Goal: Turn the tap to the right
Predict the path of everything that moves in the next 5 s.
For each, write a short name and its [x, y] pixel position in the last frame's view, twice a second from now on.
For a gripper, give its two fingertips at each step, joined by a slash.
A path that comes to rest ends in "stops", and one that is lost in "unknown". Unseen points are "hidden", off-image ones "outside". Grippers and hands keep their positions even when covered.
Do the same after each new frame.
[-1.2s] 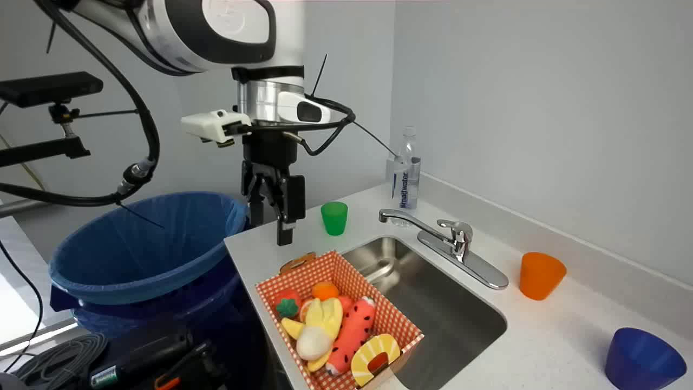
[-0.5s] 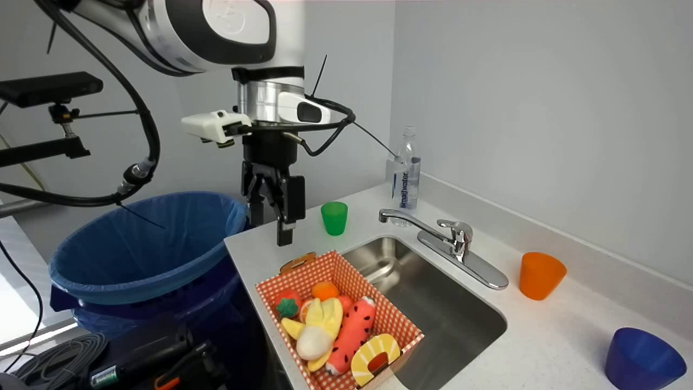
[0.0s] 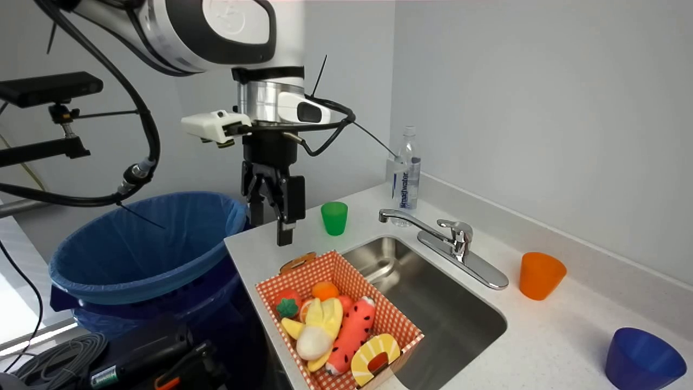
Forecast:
gripper: [284, 243]/[258, 224] [284, 243]/[258, 224] [294, 239]/[268, 221] [328, 225]/[304, 209] [356, 211]/[333, 197] [371, 203]/[350, 191] [388, 207]/[371, 194] [397, 210]/[387, 199] [385, 215]/[383, 212] [383, 223]/[383, 223] [385, 226]/[385, 226]

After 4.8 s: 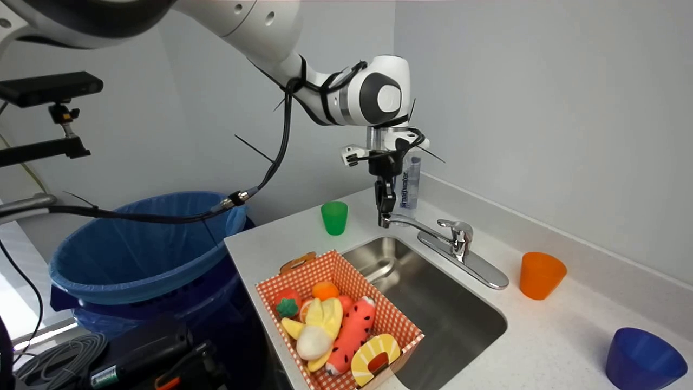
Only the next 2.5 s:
chrome tap spout: [416, 225] [420, 230] [428, 239] [440, 248] stops
gripper: [383, 226]/[383, 226] [391, 227]/[391, 227] [405, 240]/[405, 240] [423, 255]/[423, 254] [445, 267]/[445, 266] [458, 249]/[457, 246]

